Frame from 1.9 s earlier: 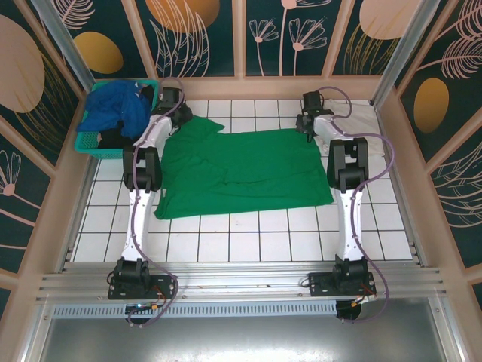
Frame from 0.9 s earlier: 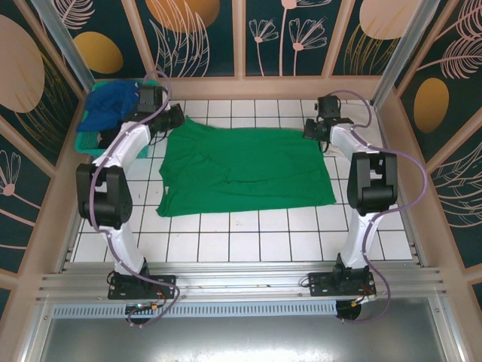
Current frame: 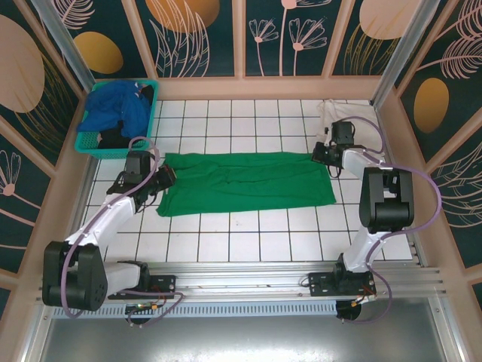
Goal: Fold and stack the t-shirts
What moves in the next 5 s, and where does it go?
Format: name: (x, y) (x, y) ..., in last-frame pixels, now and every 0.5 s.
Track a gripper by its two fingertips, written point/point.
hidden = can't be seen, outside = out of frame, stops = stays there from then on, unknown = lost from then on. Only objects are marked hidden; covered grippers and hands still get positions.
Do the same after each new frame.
robot's left gripper: (171, 174)/(171, 174) (171, 187)/(171, 187) (169, 189)/(169, 189) (169, 190)/(169, 189) (169, 163)/(169, 163) (166, 188)/(167, 188) (168, 194)/(170, 193) (179, 181)/(189, 177) (196, 184)/(198, 184) (203, 197)/(205, 197) (202, 182)/(214, 181)
robot's right gripper: (317, 155)/(317, 155) (317, 161)/(318, 162) (320, 162)/(326, 165) (315, 166)/(323, 170) (323, 134)/(323, 134) (321, 164)/(321, 164) (322, 167)/(325, 168) (308, 165)/(317, 168) (302, 180)/(310, 183) (302, 182)/(310, 186) (302, 165)/(310, 169)

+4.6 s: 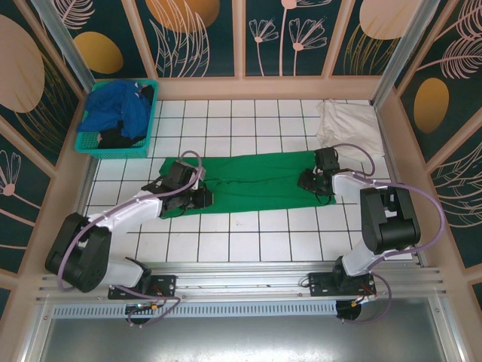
green t-shirt: (246, 183) (246, 183) (247, 184) (246, 185) (249, 179) (248, 176) (245, 176) (245, 176) (245, 176) (244, 171) (243, 151)
robot's left gripper: (208, 199)/(211, 199) (199, 173)/(209, 171) (211, 197)/(218, 196) (203, 187)/(213, 184) (210, 162)/(219, 159) (238, 124)/(249, 122) (250, 121)/(263, 117) (220, 165)/(235, 163) (211, 232)/(225, 230) (220, 228)/(220, 228) (218, 166)/(218, 166)
robot's right gripper: (302, 182)/(310, 185) (302, 162)/(311, 166) (307, 160)/(315, 163) (306, 157)/(314, 160) (302, 179)/(310, 183) (285, 215)/(296, 218) (264, 221)/(272, 222) (274, 227)/(289, 230) (272, 235)/(285, 238) (277, 229)/(277, 229) (274, 170)/(274, 170)

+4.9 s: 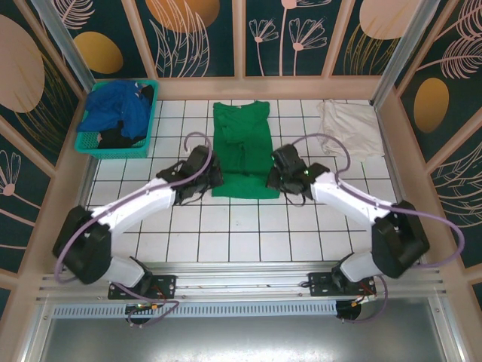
robot's left gripper: (217, 176)/(217, 176) (213, 158)/(213, 157) (214, 151)/(218, 150) (194, 148)/(213, 142) (202, 165)/(219, 160) (209, 183)/(223, 179) (211, 181)/(215, 180) (209, 189)/(210, 189) (206, 158)/(206, 158) (205, 134)/(205, 134) (199, 124)/(213, 117)
robot's right gripper: (275, 182)/(275, 182) (271, 154)/(271, 154) (270, 145)/(276, 147) (255, 160)/(259, 161) (254, 153)/(263, 154) (268, 185)/(282, 188) (268, 181)/(273, 182) (268, 187)/(268, 187) (269, 158)/(269, 158) (267, 135)/(267, 135) (270, 118)/(277, 121)

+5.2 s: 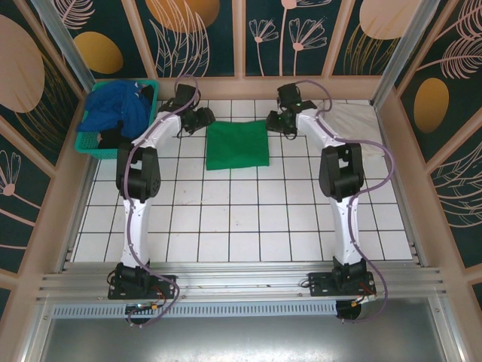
green t-shirt: (237, 145) (236, 144) (234, 181) (235, 180) (235, 180) (233, 179) (266, 158) (276, 156) (275, 157) (269, 160) (266, 162)
robot's left gripper: (199, 125)/(211, 120) (211, 128)/(220, 124) (218, 133)/(231, 129) (202, 154)/(218, 149) (206, 191)/(213, 189) (201, 185)/(215, 182) (183, 177)/(198, 171) (185, 178)/(202, 172) (235, 157)/(251, 152) (243, 156)/(258, 152) (247, 159)/(249, 159)
robot's right gripper: (269, 127)/(278, 128) (252, 145)/(259, 145) (245, 189)/(256, 189) (252, 175)/(265, 176) (252, 175)/(262, 175) (251, 175)/(252, 175) (285, 142)/(285, 142) (294, 149)/(296, 149) (288, 153)/(300, 155) (272, 164)/(283, 165) (279, 162)/(293, 166)

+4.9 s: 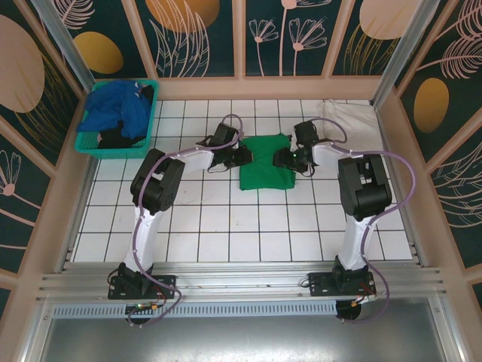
green t-shirt: (267, 162) (266, 162) (276, 155) (296, 142) (316, 128) (333, 120) (346, 122) (356, 123) stops
robot's left gripper: (248, 160)/(250, 159) (247, 160)/(248, 159) (240, 159)/(249, 156) (207, 156)/(218, 152) (207, 159)/(218, 155) (207, 159)/(218, 155) (206, 159)/(217, 155) (206, 159)/(218, 155) (198, 160)/(214, 155) (162, 145)/(187, 137) (124, 187)/(150, 178)
robot's right gripper: (276, 163)/(289, 166) (279, 163)/(290, 166) (278, 161)/(279, 161) (330, 110)/(331, 110) (349, 116)/(350, 117) (340, 108)/(342, 108) (368, 112)/(374, 113) (371, 114)/(385, 119) (346, 121)/(359, 125) (343, 132)/(364, 140) (326, 179)/(350, 185)

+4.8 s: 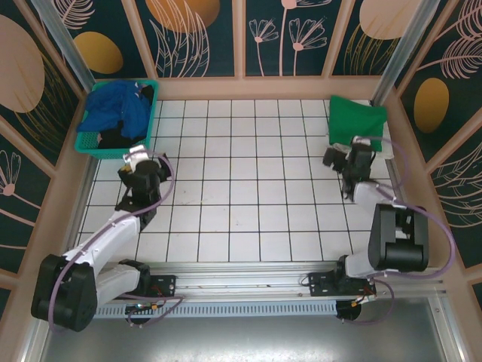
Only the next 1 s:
robot's left gripper: (130, 165)/(158, 156) (126, 171)/(153, 164) (123, 170)/(150, 162)
robot's right gripper: (333, 153)/(357, 161) (329, 162)/(354, 167) (331, 161)/(356, 168)

